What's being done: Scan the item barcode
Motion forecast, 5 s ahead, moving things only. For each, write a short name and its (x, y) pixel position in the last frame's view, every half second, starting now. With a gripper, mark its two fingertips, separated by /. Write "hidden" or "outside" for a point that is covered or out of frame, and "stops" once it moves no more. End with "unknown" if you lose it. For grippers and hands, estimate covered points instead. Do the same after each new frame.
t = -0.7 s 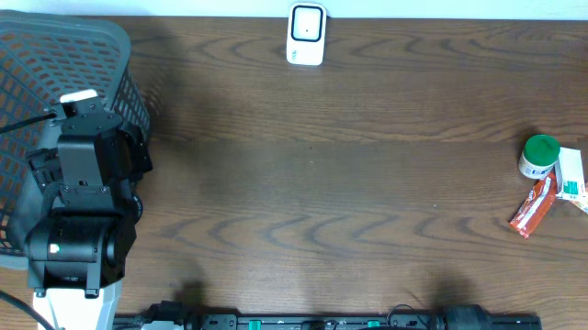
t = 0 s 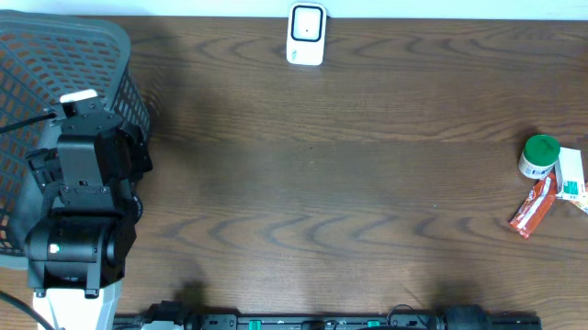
robot's left gripper: (50, 150)/(116, 134) (50, 150)/(116, 134) (50, 150)/(116, 134) (50, 150)/(116, 134) (50, 150)/(116, 134) (50, 150)/(116, 134) (50, 150)/(116, 134) (50, 150)/(116, 134) (71, 153)/(135, 140) (116, 181)/(176, 179) (151, 179)/(200, 179)
robot's right gripper: outside (464, 186)/(541, 173) (450, 163)/(506, 163) (425, 182)/(472, 186) (421, 189)/(467, 193) (427, 184)/(475, 188) stops

